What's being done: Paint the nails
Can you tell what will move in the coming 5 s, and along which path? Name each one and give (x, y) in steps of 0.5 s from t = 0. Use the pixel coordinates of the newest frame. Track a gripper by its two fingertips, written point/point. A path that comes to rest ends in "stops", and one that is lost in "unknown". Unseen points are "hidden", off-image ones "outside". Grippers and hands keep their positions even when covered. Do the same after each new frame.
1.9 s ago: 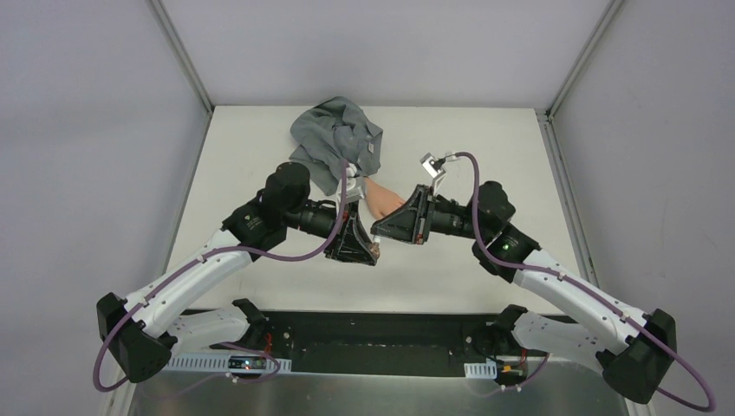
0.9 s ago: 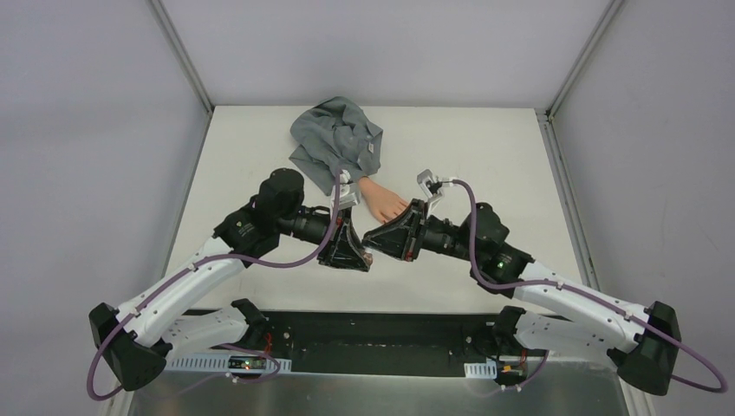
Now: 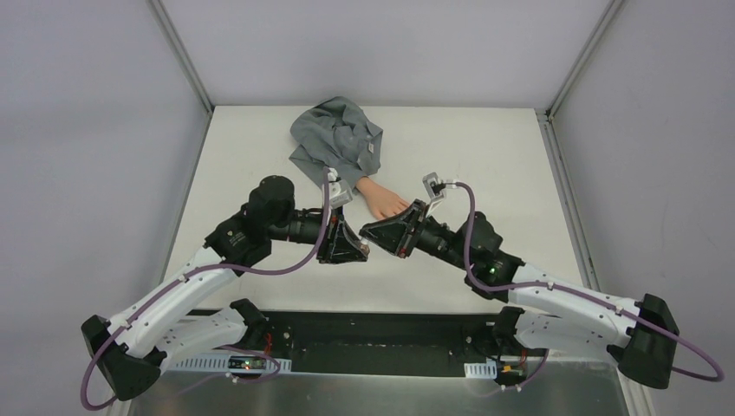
robot's left gripper: (368, 247)/(369, 252) (365, 245)/(366, 250) (359, 242)/(361, 246) (356, 237)/(359, 241) (364, 235)/(366, 240) (372, 242)/(373, 247) (372, 258)/(371, 263) (372, 261)/(370, 266) (372, 262)/(370, 267) (372, 253)/(372, 258) (361, 235)/(363, 240)
robot's right gripper: (360, 230)/(361, 229) (356, 229)/(358, 228) (352, 225)/(354, 224) (351, 219)/(354, 219) (349, 221)/(372, 217) (380, 206)/(401, 197) (379, 243)/(378, 224) (366, 256)/(363, 242) (357, 249)/(357, 244) (357, 241)/(357, 237) (347, 223)/(350, 221)

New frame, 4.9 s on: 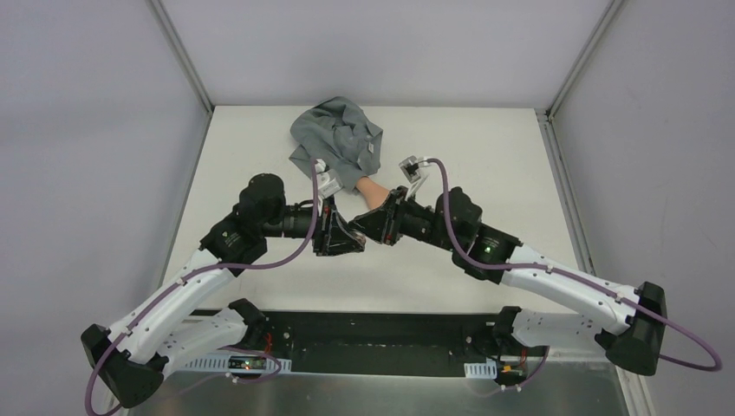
nail polish bottle with white cap: (358, 236) (347, 228) (354, 222) (362, 229) (364, 238) (364, 243) (365, 247) (360, 240) (356, 233) (353, 226) (353, 218)
robot's left gripper: (364, 236)/(365, 241) (353, 231)/(356, 235) (359, 224)/(361, 229) (366, 234)/(366, 239) (369, 254)/(367, 259) (368, 255)/(367, 261) (368, 255)/(367, 261) (369, 254)/(367, 259) (363, 239)/(364, 243) (351, 229)/(355, 233) (345, 228)/(349, 232)
robot's right gripper: (349, 224)/(352, 222) (340, 215)/(344, 215) (348, 215)/(367, 213) (383, 215)/(397, 206) (375, 244)/(373, 226) (369, 245)/(367, 232) (363, 245)/(362, 237) (361, 239)/(361, 238) (357, 226)/(358, 225) (347, 217)/(349, 217) (342, 215)/(345, 215)

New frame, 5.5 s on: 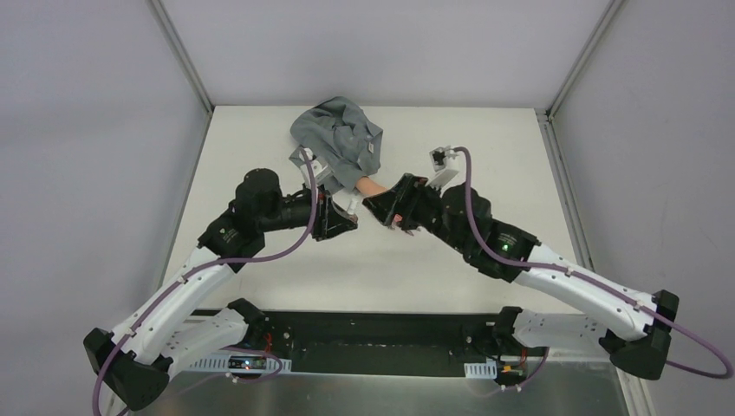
nail polish bottle with white cap: (353, 210) (360, 231) (367, 253) (367, 254) (367, 254) (367, 252) (362, 247) (355, 238) (353, 230) (356, 224) (365, 232)
robot's left gripper: (355, 217)/(358, 221) (366, 235)/(367, 240) (371, 259)/(369, 265) (371, 262)/(369, 267) (371, 261)/(369, 266) (371, 260)/(369, 265) (370, 252)/(370, 257) (362, 242)/(364, 246) (352, 237)/(356, 240) (361, 225)/(363, 230) (370, 239)/(370, 244)
robot's right gripper: (365, 199)/(385, 200) (374, 226)/(385, 216) (375, 247)/(372, 229) (369, 249)/(366, 238) (367, 249)/(365, 242) (365, 248)/(365, 244) (359, 240)/(360, 237) (351, 228)/(354, 227) (344, 221)/(348, 222) (356, 211)/(372, 211) (379, 222)/(395, 215)

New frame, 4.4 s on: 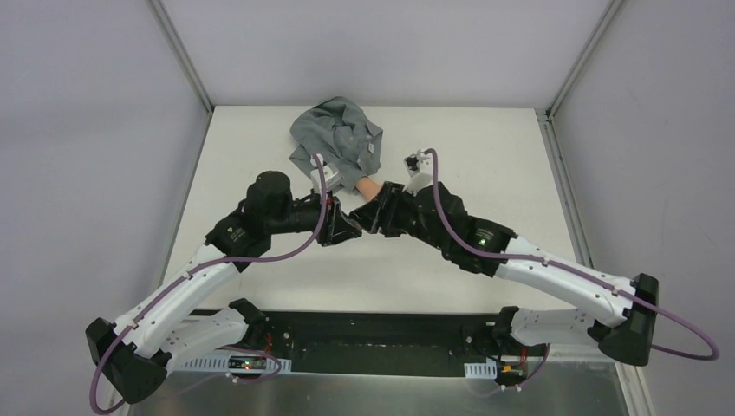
nail polish bottle with white cap: (355, 223) (365, 230) (366, 247) (366, 254) (365, 257) (363, 259) (362, 256) (353, 242) (342, 233) (347, 229) (359, 229)
robot's left gripper: (360, 226)/(363, 230) (368, 236)/(369, 241) (370, 255)/(368, 260) (368, 266)/(366, 271) (368, 267)/(365, 272) (368, 267)/(365, 272) (366, 263)/(364, 268) (357, 242)/(359, 246) (344, 239)/(347, 241) (352, 228)/(355, 231) (364, 234)/(364, 238)
robot's right gripper: (351, 213)/(365, 213) (378, 218)/(396, 213) (377, 251)/(377, 233) (374, 254)/(370, 240) (365, 256)/(362, 247) (362, 251)/(361, 249) (358, 249)/(358, 247) (349, 230)/(351, 229) (337, 225)/(339, 225) (346, 220)/(358, 220) (376, 223)/(388, 220)

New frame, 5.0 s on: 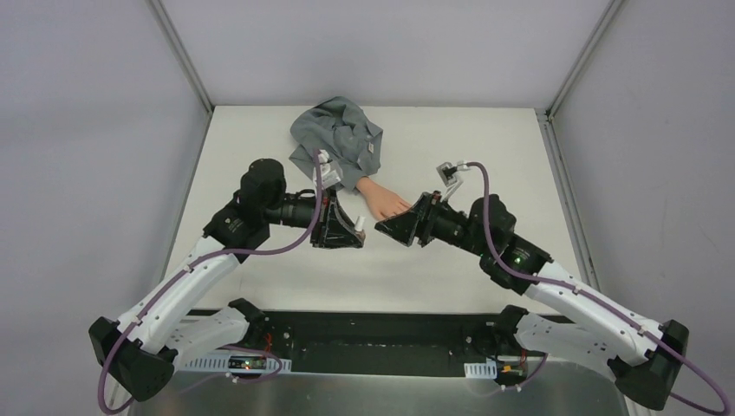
nail polish bottle with white cap: (359, 229) (365, 255) (365, 262) (364, 262) (363, 253) (355, 240) (341, 226) (349, 219) (359, 237) (364, 256) (365, 257)
robot's left gripper: (364, 235)/(365, 240) (369, 270)/(366, 275) (369, 271)/(366, 276) (368, 273)/(365, 277) (370, 258)/(369, 264) (358, 240)/(360, 244) (343, 228)/(347, 231) (352, 220)/(355, 225) (366, 243)/(365, 249) (368, 264)/(366, 269) (368, 265)/(366, 271)
robot's right gripper: (376, 224)/(387, 221) (370, 258)/(367, 244) (367, 265)/(363, 253) (362, 258)/(361, 255) (363, 244)/(363, 243) (351, 229)/(352, 229) (339, 216)/(341, 216) (348, 209)/(372, 207) (385, 218)/(399, 208) (374, 254)/(368, 237) (364, 259)/(360, 246)

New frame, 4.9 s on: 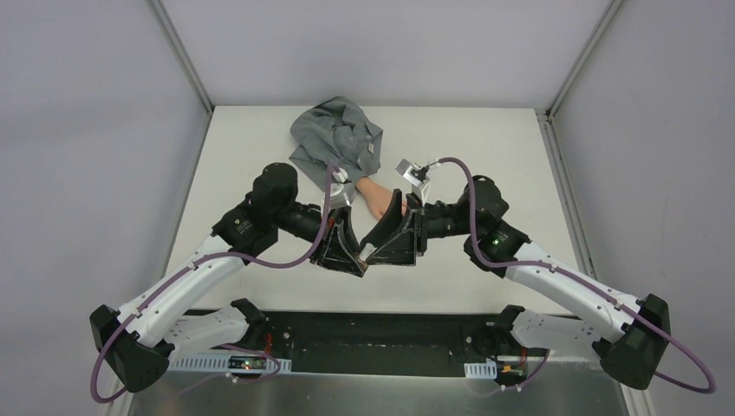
nail polish bottle with white cap: (365, 256) (363, 258) (362, 247) (341, 227) (334, 217) (346, 217) (362, 239) (366, 252) stops
robot's left gripper: (368, 266)/(366, 271) (368, 267)/(366, 272) (367, 252)/(367, 257) (348, 232)/(351, 236) (331, 219)/(335, 222) (347, 216)/(351, 221) (367, 244)/(367, 249) (368, 261)/(366, 266) stops
robot's right gripper: (366, 259)/(360, 244) (358, 251)/(358, 250) (357, 237)/(357, 235) (341, 219)/(343, 219) (328, 204)/(331, 205) (358, 202)/(379, 205) (373, 234)/(384, 223) (366, 258)/(364, 240) (363, 256)/(362, 247) (361, 254)/(361, 247) (358, 250)/(359, 246)

